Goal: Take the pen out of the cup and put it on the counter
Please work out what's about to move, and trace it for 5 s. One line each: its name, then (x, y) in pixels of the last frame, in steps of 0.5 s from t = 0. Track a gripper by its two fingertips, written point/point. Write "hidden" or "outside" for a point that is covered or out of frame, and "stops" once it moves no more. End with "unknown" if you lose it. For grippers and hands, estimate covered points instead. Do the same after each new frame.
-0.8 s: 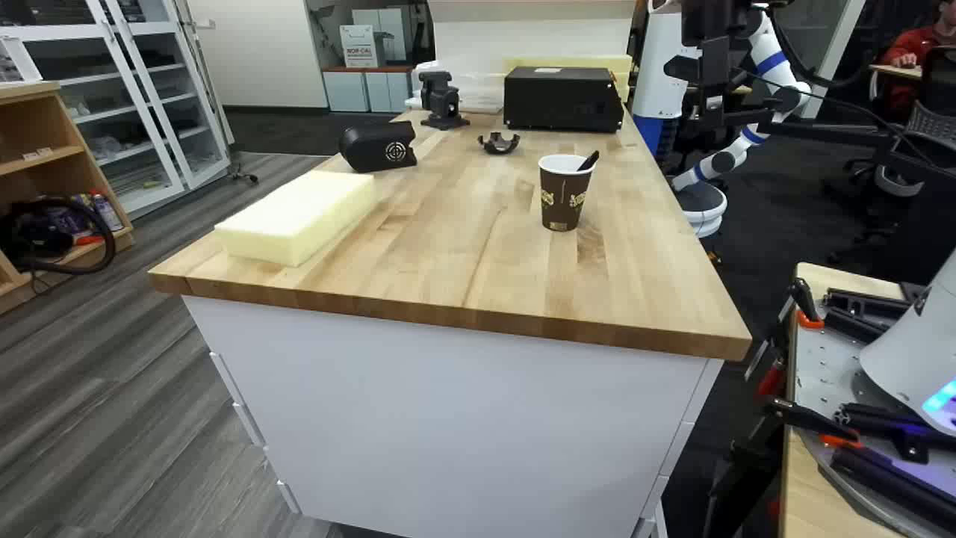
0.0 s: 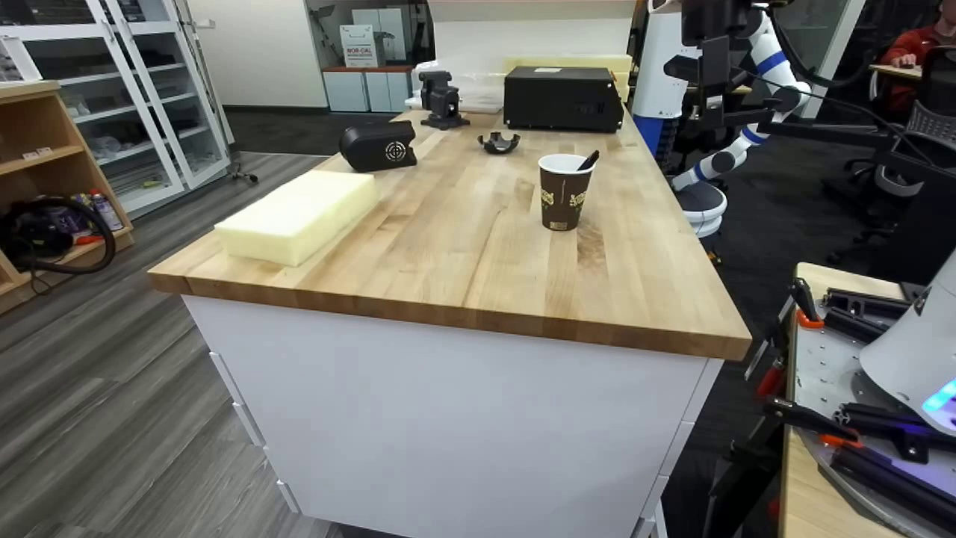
black and grey marker pen: (574, 182) (574, 182) (574, 182) (574, 182) (574, 182) (571, 182) (567, 181) (565, 181) (570, 176) (575, 161) (575, 143)
black robot gripper: (714, 127)/(705, 109) (698, 124)/(690, 106) (672, 127)/(666, 108) (631, 136)/(629, 118) (590, 146)/(592, 127) (591, 152)/(591, 135) (591, 157)/(591, 143) (592, 161)/(590, 151) (598, 155)/(597, 147) (602, 140)/(601, 132) (603, 120)/(601, 112)

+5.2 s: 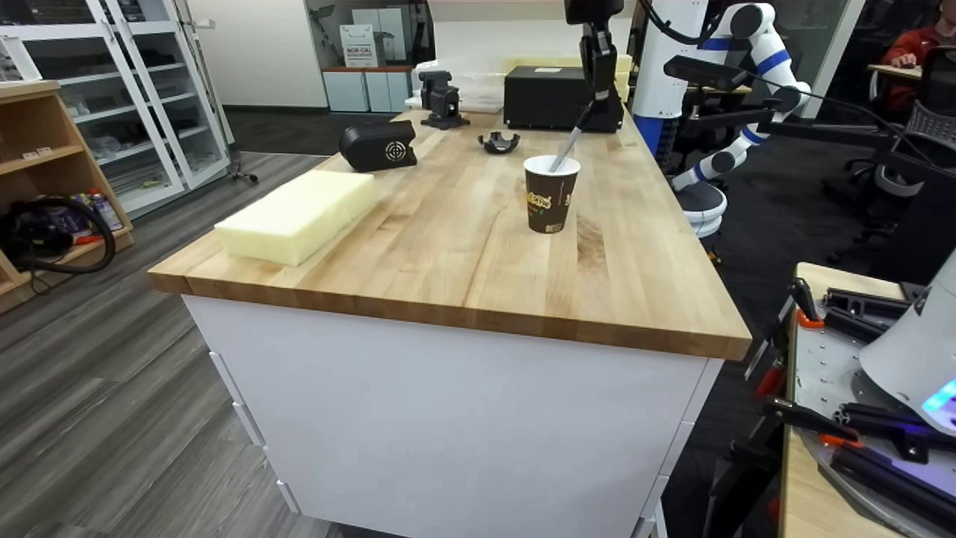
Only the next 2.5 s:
black and grey marker pen: (574, 136) (585, 99) (592, 93) (595, 114) (614, 152) (632, 190)
black robot gripper: (602, 112)/(600, 105) (616, 75)/(615, 69) (624, 71)/(623, 65) (624, 89)/(622, 82) (628, 99)/(626, 88) (633, 109)/(630, 94)

